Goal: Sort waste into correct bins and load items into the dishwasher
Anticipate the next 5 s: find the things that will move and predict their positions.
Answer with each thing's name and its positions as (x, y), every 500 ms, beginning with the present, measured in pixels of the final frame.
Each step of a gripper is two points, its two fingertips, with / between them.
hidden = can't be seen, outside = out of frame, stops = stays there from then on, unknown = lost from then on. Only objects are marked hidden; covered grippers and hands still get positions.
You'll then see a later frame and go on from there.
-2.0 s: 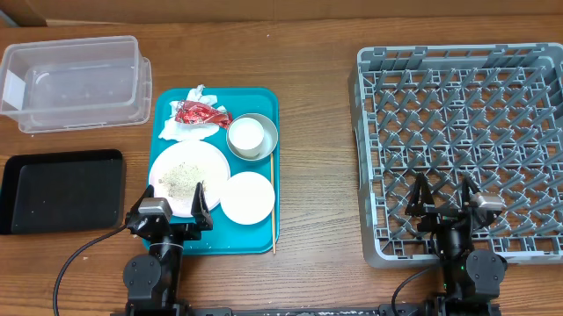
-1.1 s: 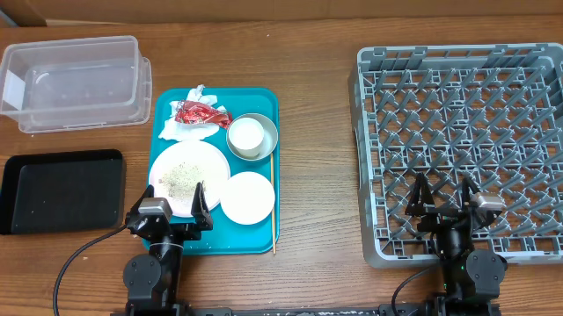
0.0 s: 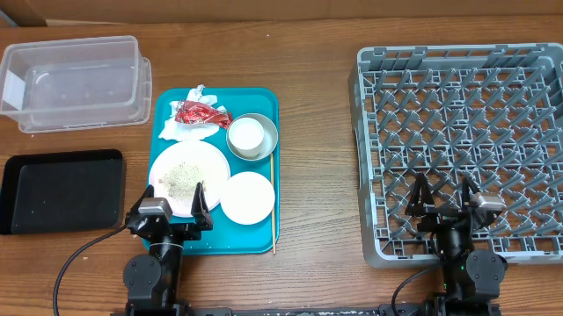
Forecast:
robot's left gripper: (154, 187)/(199, 184) (154, 187)/(199, 184) (154, 187)/(199, 184) (170, 188)/(202, 182) (190, 200)/(211, 189) (167, 207)/(195, 188) (165, 242)/(182, 200) (171, 277)/(171, 230) (166, 261)/(162, 222) (165, 259)/(162, 229) (167, 253)/(164, 226)

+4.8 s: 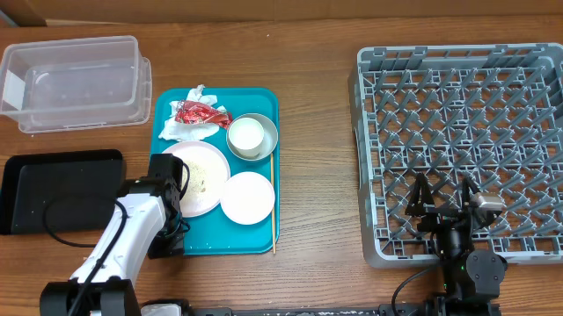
robot's left gripper: (167, 254)/(164, 226) (169, 253)/(166, 228) (170, 251)/(168, 232) (169, 250)/(168, 239) (163, 242)/(162, 230) (123, 189)/(119, 175) (91, 185)/(86, 148) (119, 156)/(146, 126) (136, 168)/(153, 155) (132, 175)/(148, 164) (130, 175)/(148, 163)

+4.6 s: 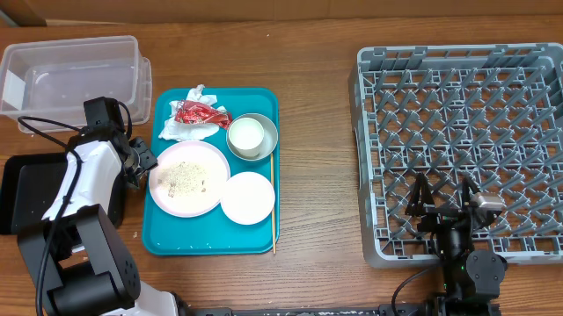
robot's left gripper: (131, 176)/(148, 164) (131, 176)/(148, 164) (131, 176)/(148, 164) (132, 176)/(148, 165) (134, 180)/(150, 169) (134, 179)/(149, 167) (134, 181)/(148, 169) (127, 185)/(141, 173) (129, 187)/(142, 176) (137, 186)/(142, 182) (123, 152)/(127, 148)

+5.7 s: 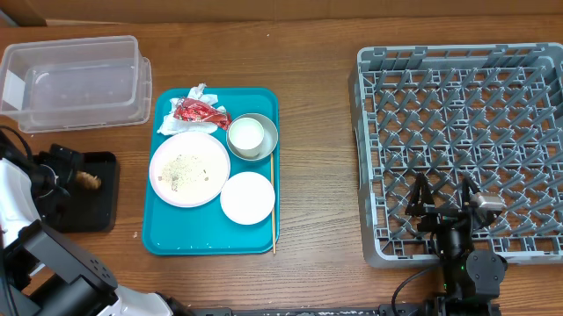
small white dish: (247, 197) (247, 197) (247, 197) (247, 197) (248, 203) (248, 212) stops
robot's left gripper: (67, 205)/(83, 164) (121, 167)/(133, 144) (211, 152)/(225, 146) (238, 159)/(238, 159) (234, 173)/(234, 173) (231, 184)/(233, 184) (211, 180)/(224, 176) (213, 185)/(222, 183) (213, 181)/(230, 177) (224, 185)/(235, 184) (226, 185)/(226, 185)

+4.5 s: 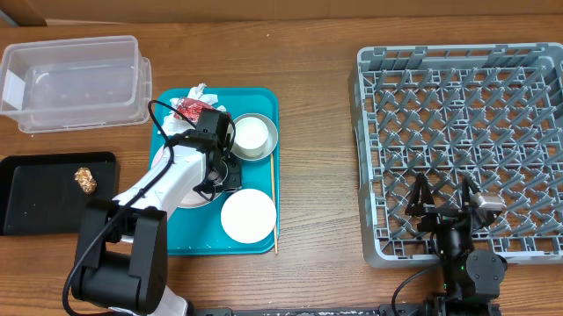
large pale pink plate: (190, 170) (180, 167) (169, 163) (154, 160) (119, 160) (87, 163) (79, 159) (71, 154) (66, 142) (62, 152) (66, 165)
pile of rice: hidden hidden hidden (150, 163) (113, 165) (83, 176) (80, 187) stops
robot's left gripper: (224, 185)/(234, 184) (226, 185)/(226, 185) (218, 167)/(218, 167) (195, 146)/(195, 146) (151, 137)/(151, 137) (109, 133)/(109, 132) (85, 128)/(85, 128) (61, 133)/(61, 133) (54, 124)/(54, 124) (47, 131)/(47, 130) (49, 144)/(49, 143)

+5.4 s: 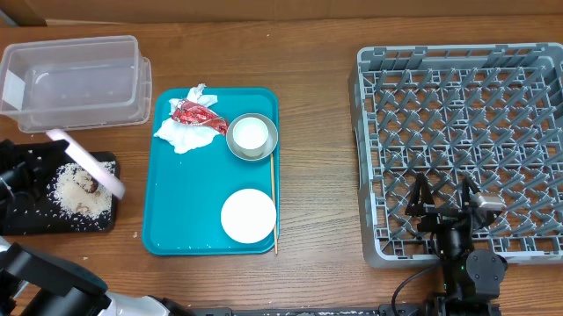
large pale pink plate: (85, 163) (141, 157) (197, 165) (200, 181) (195, 185) (192, 187) stops
robot's left gripper: (68, 141)/(68, 141) (137, 139)/(137, 138) (220, 150)/(220, 150) (228, 176)/(228, 176) (217, 171)/(224, 169) (198, 140)/(227, 129) (179, 109)/(206, 77) (197, 136)/(221, 106) (196, 133)/(217, 108) (196, 132)/(213, 110) (198, 134)/(208, 122)

